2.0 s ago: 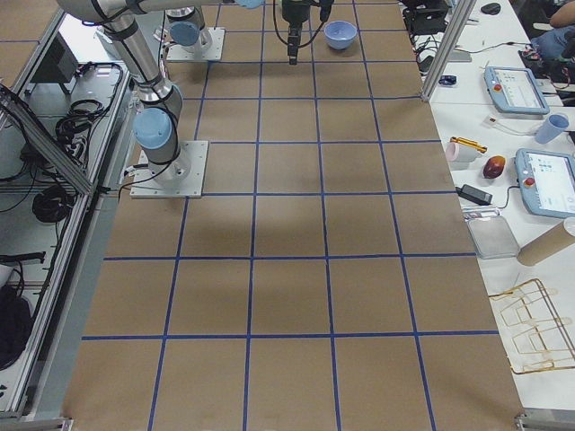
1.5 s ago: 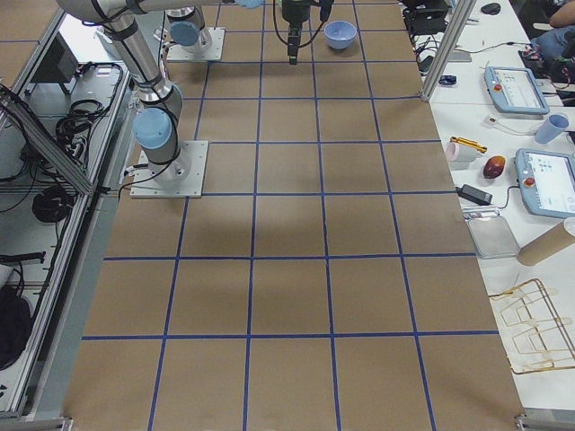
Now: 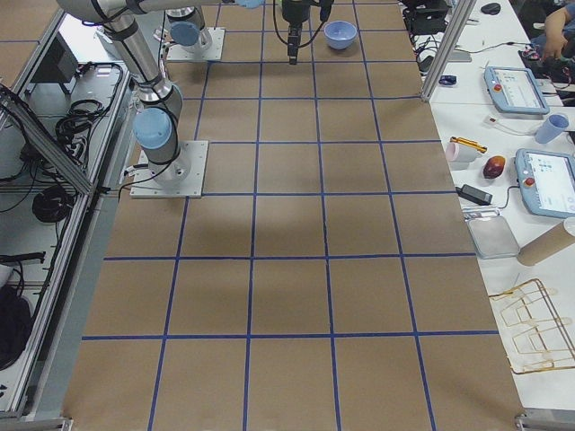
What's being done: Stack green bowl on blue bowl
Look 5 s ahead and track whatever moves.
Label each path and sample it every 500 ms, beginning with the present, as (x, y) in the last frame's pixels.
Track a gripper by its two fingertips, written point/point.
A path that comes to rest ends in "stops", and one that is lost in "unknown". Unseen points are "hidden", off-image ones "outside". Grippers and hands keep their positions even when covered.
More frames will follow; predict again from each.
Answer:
robot's left gripper: outside outside outside outside outside outside outside outside/(287, 2) (287, 1)/(287, 3) stops

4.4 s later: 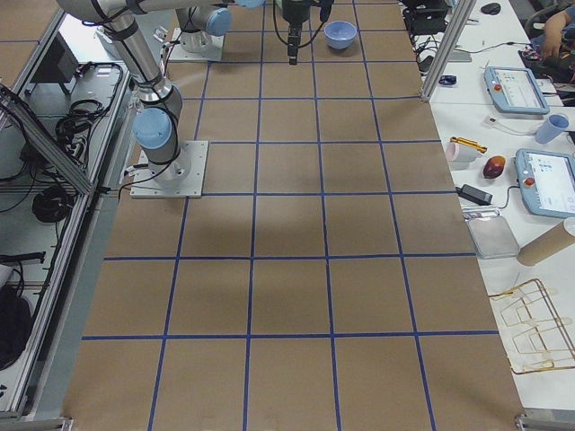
green bowl: hidden hidden hidden hidden hidden hidden hidden hidden (329, 3) (333, 8) (338, 14)
robot's left gripper: (287, 2)/(287, 3) (286, 1)/(286, 2) (286, 1)/(286, 1) (286, 0)/(286, 1) outside outside outside outside (322, 3)/(322, 3) (329, 9)/(330, 9) (334, 15)/(335, 15)

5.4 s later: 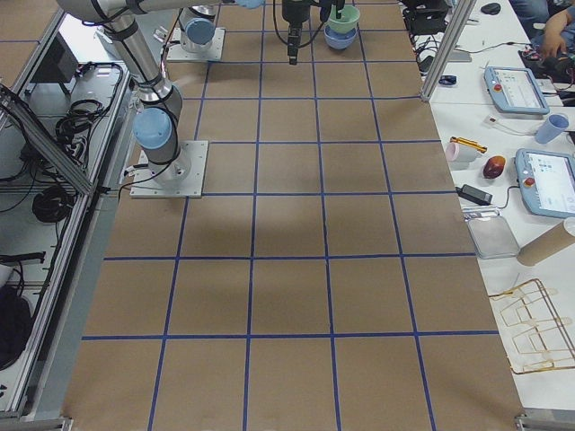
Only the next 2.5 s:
robot's left gripper: (334, 19)/(334, 19) (332, 17)/(335, 19) (328, 3)/(334, 8) outside outside outside

